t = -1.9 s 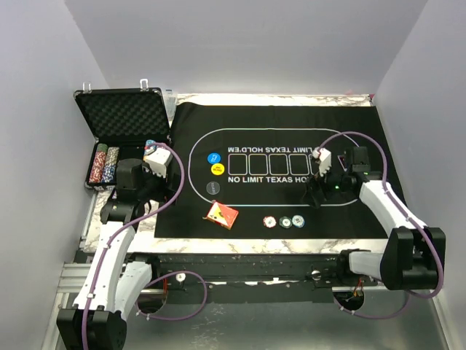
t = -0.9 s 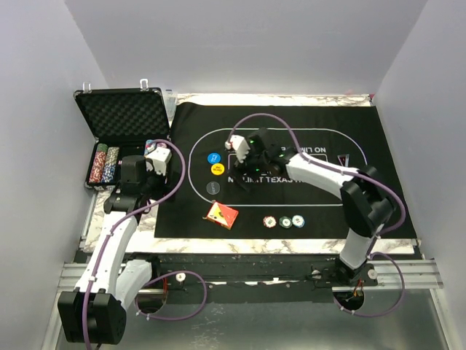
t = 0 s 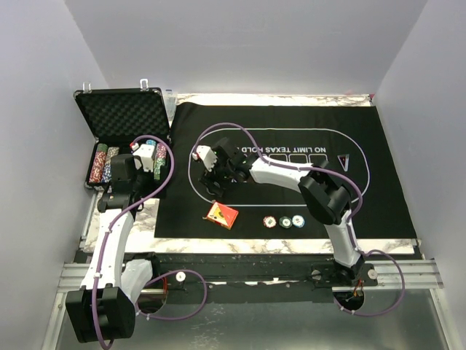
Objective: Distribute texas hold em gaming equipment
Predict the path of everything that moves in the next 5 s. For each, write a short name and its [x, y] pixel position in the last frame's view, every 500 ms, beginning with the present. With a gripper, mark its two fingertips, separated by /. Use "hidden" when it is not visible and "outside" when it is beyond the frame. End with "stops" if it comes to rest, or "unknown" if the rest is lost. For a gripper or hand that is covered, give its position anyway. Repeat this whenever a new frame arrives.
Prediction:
clear dealer button: [213, 187] hidden hidden hidden hidden hidden hidden hidden [282, 193] stops
right gripper: [206, 187]/[218, 195] [206, 187]/[218, 195] [206, 187]/[218, 195] [206, 186]/[218, 194] [216, 185]/[227, 194] [246, 187]/[257, 196] [272, 191]/[281, 199] [274, 192]/[285, 201] [261, 177]/[274, 185] [221, 154]/[233, 164] [210, 156]/[221, 165]

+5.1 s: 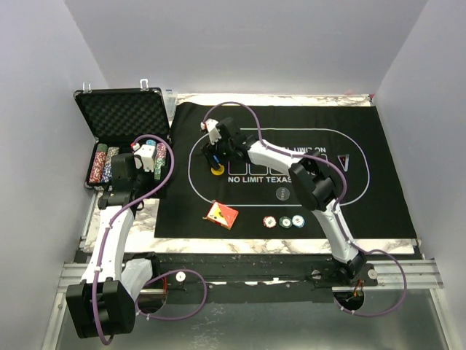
blue small blind button: [213, 158] hidden hidden hidden hidden hidden [234, 152] [222, 183] [221, 191] stops
right gripper: [208, 156]/[219, 166] [208, 155]/[218, 164] [208, 153]/[218, 163] [225, 133]/[234, 142] [229, 127]/[237, 138] [232, 133]/[240, 145] [232, 149]/[240, 159] [219, 182]/[229, 191] [217, 189]/[227, 198] [216, 191]/[229, 198] [209, 168]/[224, 172]

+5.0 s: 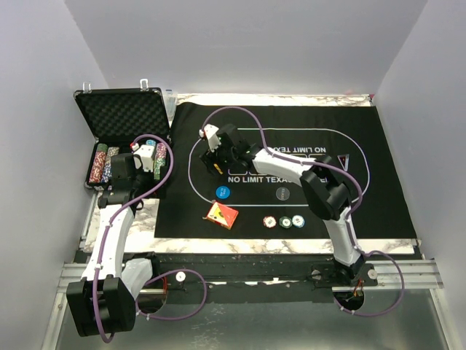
yellow big blind button: [218, 169] [218, 169] [218, 169] hidden hidden hidden hidden hidden [278, 137] hidden hidden
left gripper: [157, 184]/[151, 197] [157, 184]/[151, 197] [157, 184]/[151, 197] [157, 184]/[151, 197] [157, 184]/[151, 197] [157, 184]/[151, 197] [157, 184]/[151, 197] [157, 184]/[151, 197] [160, 185]/[154, 198] [178, 191]/[170, 205] [199, 196]/[192, 215]
right gripper: [209, 168]/[224, 172] [211, 172]/[224, 174] [212, 171]/[222, 174] [212, 171]/[222, 176] [213, 171]/[223, 177] [220, 155]/[229, 164] [256, 125]/[263, 137] [273, 132]/[279, 141] [268, 147]/[281, 147] [249, 175]/[261, 186] [280, 162]/[288, 178]

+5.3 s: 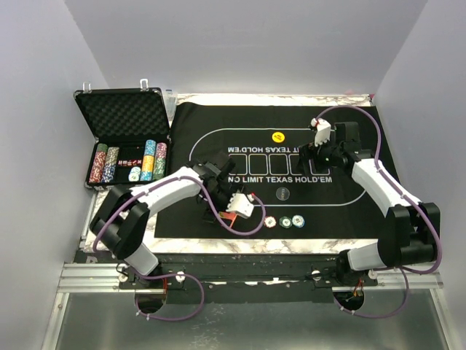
red playing card box: [222, 215] [220, 214] hidden hidden hidden [167, 215] stops
left gripper: [212, 199]/[205, 222] [215, 201]/[206, 223] [184, 205]/[177, 226] [163, 206]/[162, 228] [173, 196]/[169, 215] [190, 185]/[181, 198] [196, 182]/[186, 195] stops
right gripper: [300, 154]/[304, 173] [300, 154]/[304, 173] [300, 154]/[304, 173] [299, 154]/[304, 173] [298, 173]/[306, 188] [295, 197]/[309, 207] [292, 218]/[307, 226] [291, 222]/[305, 230] [291, 220]/[305, 227] [291, 216]/[304, 223] [291, 215]/[304, 222]

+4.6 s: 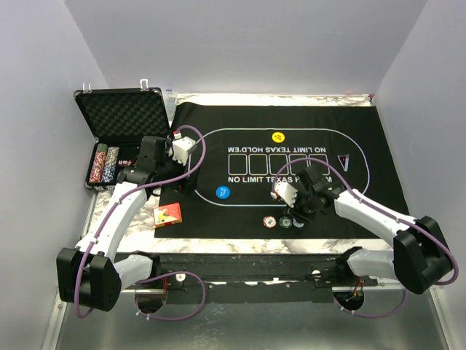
right gripper: [291, 215]/[304, 222] [291, 214]/[304, 222] [291, 214]/[304, 222] [290, 209]/[303, 216] [292, 198]/[304, 207] [292, 198]/[304, 206] [288, 196]/[302, 205] [289, 205]/[304, 214] [290, 213]/[305, 222] stops

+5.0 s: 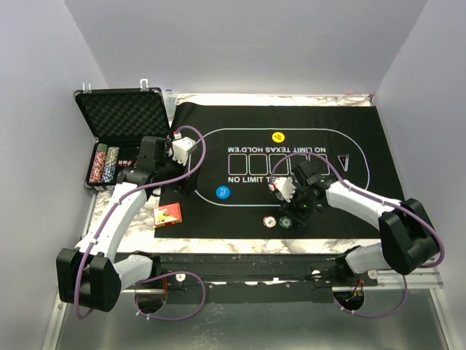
left gripper: [197, 182]/[187, 195] [197, 182]/[187, 195] [191, 180]/[181, 193] [170, 169]/[159, 182] [160, 165]/[148, 178] stops
right gripper: [291, 217]/[303, 225] [291, 213]/[303, 220] [274, 202]/[286, 210] [227, 203]/[240, 209] [208, 205]/[222, 210] [213, 209]/[230, 212] [245, 212]/[261, 217] [276, 216]/[292, 222] [289, 219]/[304, 224] stops

